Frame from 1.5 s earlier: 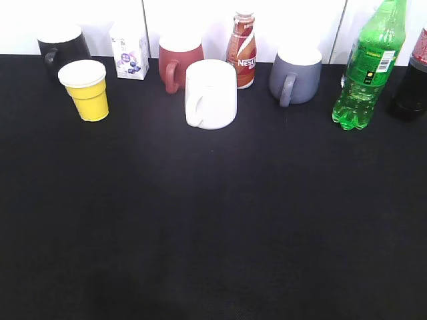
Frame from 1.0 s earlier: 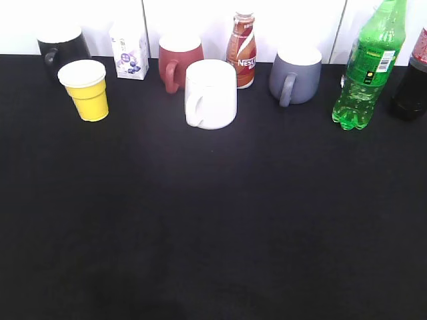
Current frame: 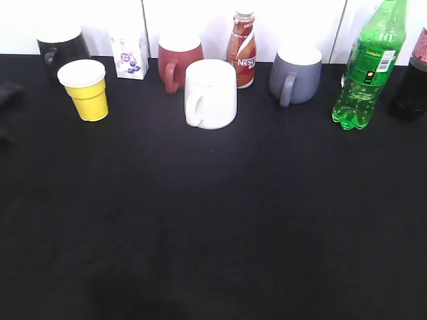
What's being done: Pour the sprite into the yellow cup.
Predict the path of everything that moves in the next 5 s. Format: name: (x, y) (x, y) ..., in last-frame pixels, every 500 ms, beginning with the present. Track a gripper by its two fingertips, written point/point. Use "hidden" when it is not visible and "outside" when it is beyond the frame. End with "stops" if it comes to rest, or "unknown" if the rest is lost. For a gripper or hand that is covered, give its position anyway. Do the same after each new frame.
yellow paper cup: (86, 90) (87, 88) (88, 87) (91, 84) (94, 81) (98, 94) (103, 99) (103, 99) (103, 99) (140, 116) (169, 130)
green Sprite bottle: (371, 63) (371, 63) (371, 63) (371, 63) (371, 63) (371, 63) (371, 63) (371, 63) (368, 62) (323, 68) (286, 72)
robot's left gripper: outside/(7, 90) (54, 109)/(91, 115) (78, 96)/(111, 101) (84, 88)/(116, 93) (95, 74)/(116, 79) (116, 95)/(133, 111) (117, 95)/(135, 111) (117, 95)/(135, 111) (117, 95)/(135, 111) (163, 116)/(178, 135) (185, 128)/(200, 149)
robot's right gripper: outside outside outside outside outside outside (388, 98)/outside (355, 80)/(399, 81) (343, 74)/(371, 74) (301, 80)/(331, 67) (266, 91)/(285, 60)

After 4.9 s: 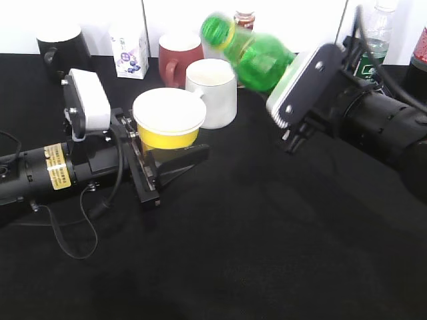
yellow paper cup: (169, 129) (170, 132) (170, 134) (172, 138) (173, 141) (169, 131) (120, 94) (86, 73) (84, 72) (87, 82) (87, 84)
green Sprite bottle: (288, 73) (280, 68) (273, 63) (267, 61) (268, 58) (285, 45) (293, 38) stops
robot's left gripper: (185, 128)/(200, 149) (187, 131)/(201, 154) (188, 132)/(201, 155) (188, 137)/(202, 159) (190, 142)/(202, 165) (186, 132)/(200, 153) (140, 90)/(162, 98) (89, 73)/(111, 76) (93, 71)/(114, 74) (92, 82)/(113, 86) (80, 102)/(111, 106)
robot's right gripper: (265, 90)/(286, 61) (260, 71)/(275, 37) (264, 76)/(274, 43) (267, 64)/(275, 29) (268, 55)/(275, 21) (265, 55)/(281, 20) (262, 39)/(291, 34) stops

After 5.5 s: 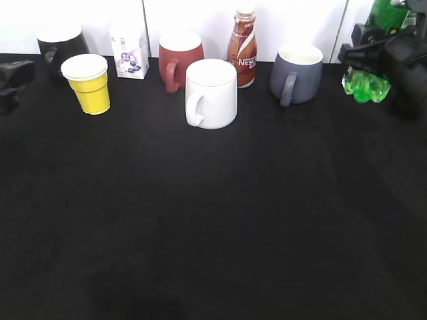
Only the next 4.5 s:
green Sprite bottle: (386, 33) (360, 56) (354, 61) stops
robot's left gripper: outside/(25, 69) (6, 66)/(47, 75) (6, 66)/(47, 75) (6, 64)/(47, 73) outside/(27, 148) outside outside stops
robot's right gripper: (363, 33)/(396, 35) (333, 71)/(361, 73) (328, 69)/(364, 71) (336, 88)/(373, 89) (339, 146)/(379, 148) outside outside stops

